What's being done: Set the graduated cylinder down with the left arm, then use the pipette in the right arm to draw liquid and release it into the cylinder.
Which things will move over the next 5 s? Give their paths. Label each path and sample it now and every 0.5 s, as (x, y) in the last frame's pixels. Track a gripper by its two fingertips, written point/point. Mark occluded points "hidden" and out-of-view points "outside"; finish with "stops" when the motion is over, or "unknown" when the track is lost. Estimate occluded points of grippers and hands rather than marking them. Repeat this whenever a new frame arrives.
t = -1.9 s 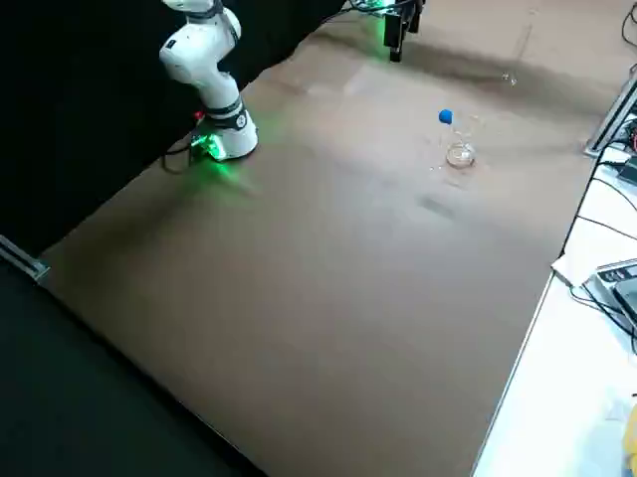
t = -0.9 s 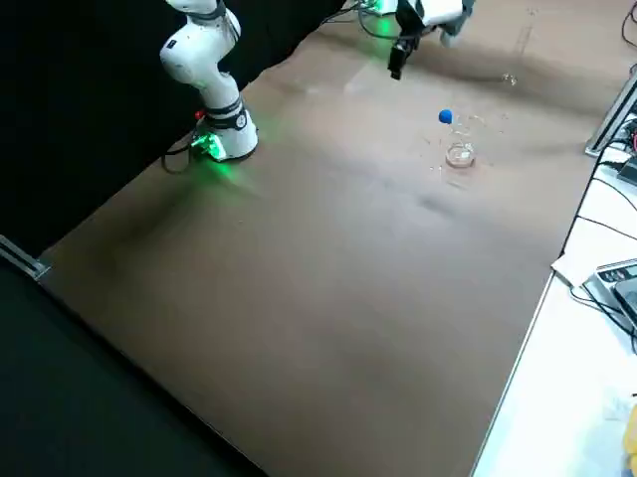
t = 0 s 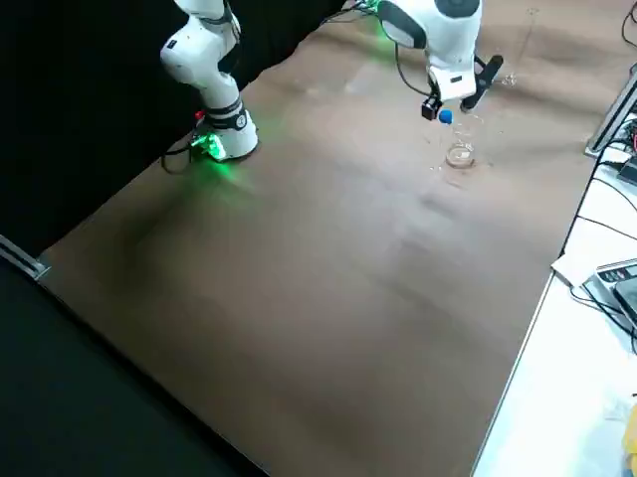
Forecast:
clear graduated cylinder: (520, 48) (520, 48) (520, 48) (519, 48) (519, 48) (519, 48) (519, 48) (519, 48) (520, 48) (515, 54) (502, 69)
left gripper: (428, 118)/(447, 94) (431, 122)/(449, 99) (433, 126)/(451, 103) (436, 127)/(452, 107) (438, 125)/(450, 110) (440, 122)/(448, 112) (443, 121)/(450, 113) (446, 120)/(452, 113) (450, 117)/(456, 110) (453, 112)/(458, 105) (454, 108)/(459, 101)
right gripper: outside outside outside (513, 38)/(540, 44) (510, 47)/(535, 52) (507, 56)/(530, 61) (507, 60)/(526, 64) (510, 62)/(523, 65) (512, 63)/(523, 66) (506, 69)/(517, 72) (492, 82)/(503, 86)

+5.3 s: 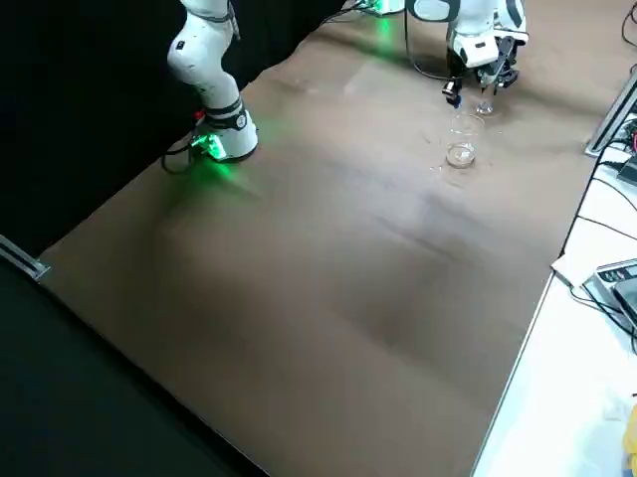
glass pipette with blue bulb: (461, 119) (460, 120) (459, 121) (460, 123) (460, 124) (461, 126) (461, 126) (460, 121) (460, 116) (461, 109) (463, 99)
left gripper: (455, 105)/(460, 98) (453, 107)/(458, 100) (452, 109)/(457, 101) (453, 110)/(458, 102) (453, 112)/(458, 104) (454, 113)/(459, 105) (454, 113)/(459, 105) (453, 108)/(459, 100) (453, 103)/(459, 96) (454, 96)/(460, 89) (457, 86)/(462, 79)
right gripper: (485, 89)/(496, 93) (483, 89)/(502, 94) (481, 88)/(509, 95) (503, 59)/(530, 68) (529, 24)/(554, 36) (542, 6)/(567, 19) outside outside outside outside outside

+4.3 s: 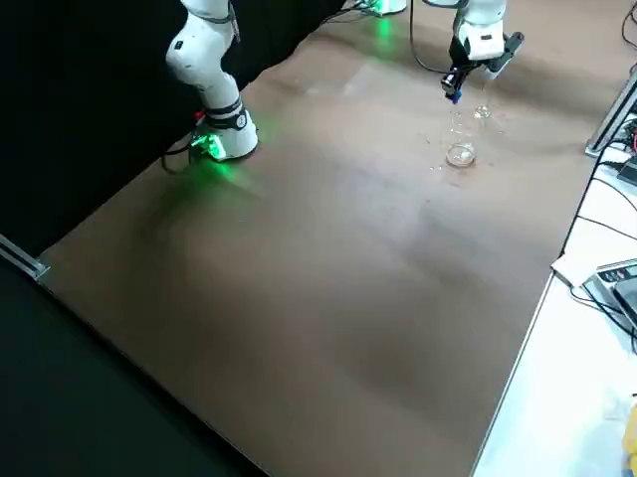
glass pipette with blue bulb: (460, 113) (462, 104) (465, 94) (468, 84) (472, 73) (476, 62) (480, 47) (485, 33) (489, 21) (499, 11) (499, 11)
left gripper: (453, 100)/(459, 93) (456, 90)/(461, 83) (459, 80)/(464, 74) (461, 70)/(466, 63) (464, 59)/(469, 52) (467, 48)/(473, 41) (471, 33)/(476, 26) (475, 18)/(480, 11) (478, 7)/(483, 1) outside outside

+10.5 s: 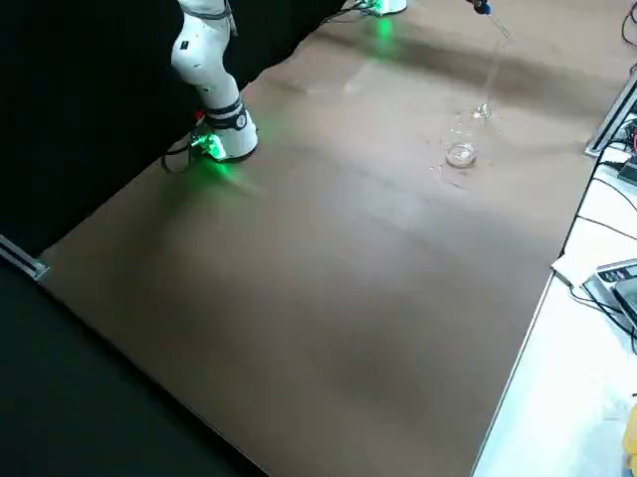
glass pipette with blue bulb: (496, 20) (491, 37) (485, 54) (473, 79) (461, 106) (458, 112) (458, 115) (457, 117) (458, 120) (459, 123) (457, 126)
left gripper: (481, 12)/(486, 6) (477, 29)/(482, 23) (472, 46)/(477, 40) (462, 70)/(467, 64) (450, 94)/(455, 88) (448, 99)/(453, 93) (447, 101)/(452, 95) (446, 104)/(451, 98) (446, 106)/(452, 100) (447, 108)/(453, 101) (449, 108)/(459, 98)

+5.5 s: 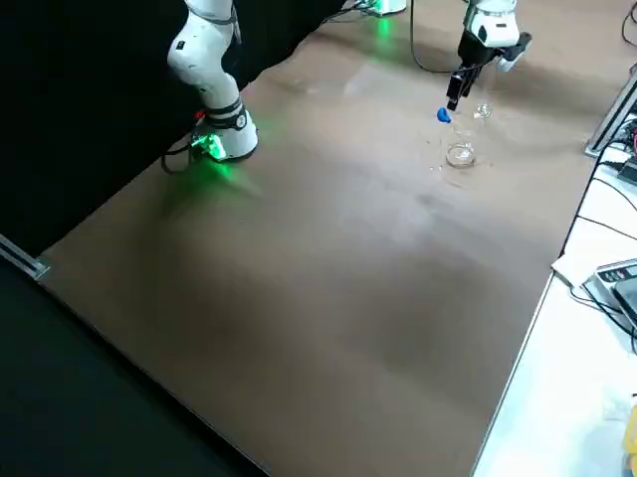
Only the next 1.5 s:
left gripper: (451, 108)/(465, 94) (424, 103)/(442, 83) (404, 90)/(424, 65) (395, 67)/(415, 40)

